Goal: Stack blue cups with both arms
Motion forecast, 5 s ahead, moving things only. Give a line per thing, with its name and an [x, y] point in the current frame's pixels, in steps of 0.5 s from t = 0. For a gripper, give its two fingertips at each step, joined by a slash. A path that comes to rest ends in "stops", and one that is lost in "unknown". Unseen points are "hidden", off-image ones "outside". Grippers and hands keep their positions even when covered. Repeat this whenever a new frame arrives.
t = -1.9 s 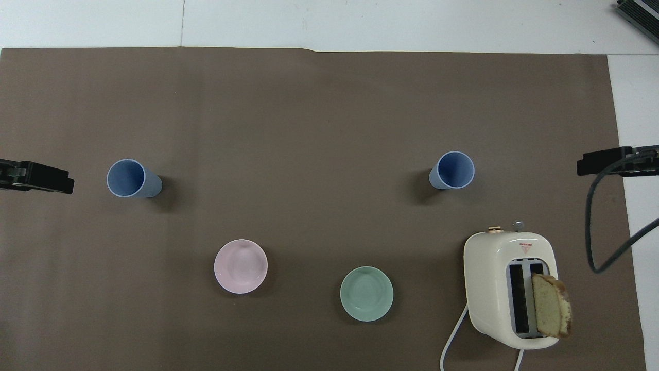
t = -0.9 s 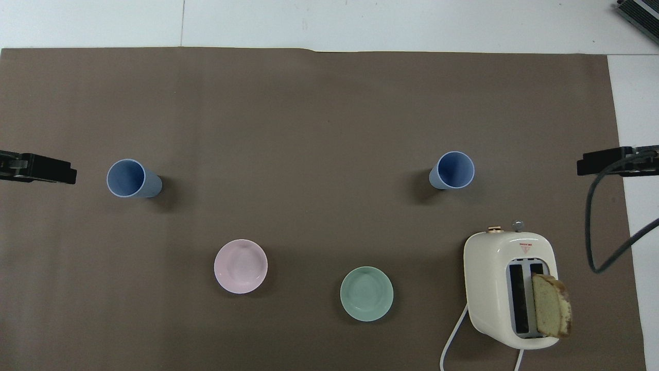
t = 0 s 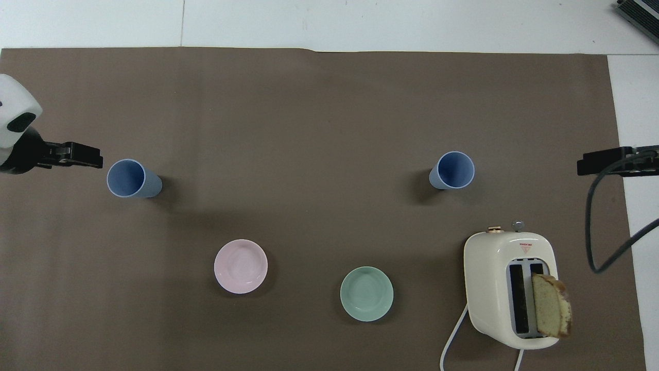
blue cup: [133, 179] [133, 179] [133, 179] [146, 160] [222, 153] [287, 170] [301, 178] stops
robot's left gripper: [102, 162]/[58, 165] [129, 176]/[89, 179] [122, 177]/[110, 178] [119, 157]/[117, 157] [205, 152]/[203, 152] [280, 175]/[278, 176] [287, 181]/[284, 182] [283, 161]/[249, 168] [214, 147]/[169, 149] [156, 161]/[107, 155] [120, 167]/[64, 159]
robot's right gripper: [643, 168]/[582, 168] [643, 168]/[582, 168] [643, 168]/[582, 168] [643, 168]/[582, 168] [643, 168]/[582, 168] [643, 168]/[582, 168] [643, 168]/[582, 168] [643, 168]/[582, 168] [643, 168]/[582, 168] [635, 171]/[576, 171] [579, 158]/[530, 158]

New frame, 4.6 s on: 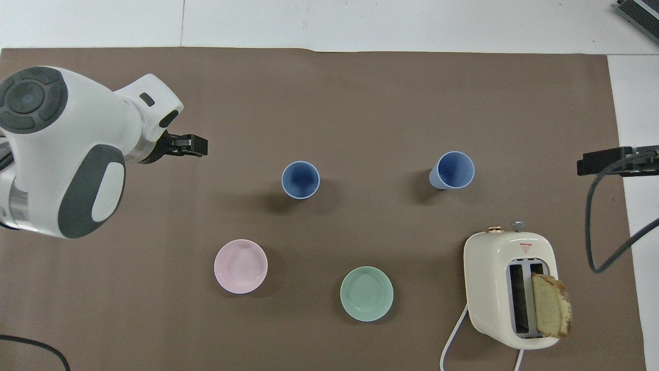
blue cup: [452, 171] [452, 171] [452, 171] [452, 171] [452, 171] [452, 170] [450, 165] [441, 157] [371, 160] [320, 167] [304, 170]
robot's left gripper: [146, 164]/[95, 157] [112, 167]/[55, 159] [88, 171]/[27, 164] [85, 177]/[23, 170] [84, 182]/[23, 175] stops
robot's right gripper: [626, 172]/[569, 171] [567, 156]/[520, 156] [523, 152]/[481, 154] [509, 166]/[470, 169] [495, 171]/[457, 173] [481, 173]/[465, 175] [473, 172]/[471, 173] [460, 157]/[457, 157] [391, 160]/[389, 160] [343, 171]/[340, 171] [324, 171]/[322, 171]

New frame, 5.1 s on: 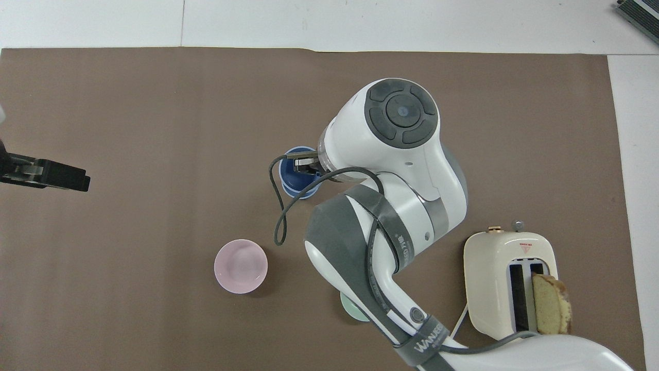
robot's left gripper: [81, 182]/[19, 175] [81, 182]/[19, 175] [81, 182]/[19, 175] [81, 182]/[19, 175] [81, 182]/[19, 175] [81, 182]/[19, 175] [81, 182]/[19, 175] [80, 183]/[18, 180] [73, 184]/[10, 181] stops
robot's right gripper: [324, 171]/[322, 171] [324, 172]/[321, 172] [323, 172]/[320, 172] [332, 172]/[311, 173] [365, 157]/[324, 154] [453, 126]/[407, 126] [554, 123]/[502, 130] [608, 141]/[548, 150] [611, 161]/[549, 171] [600, 164]/[541, 173] [606, 165]/[548, 171]

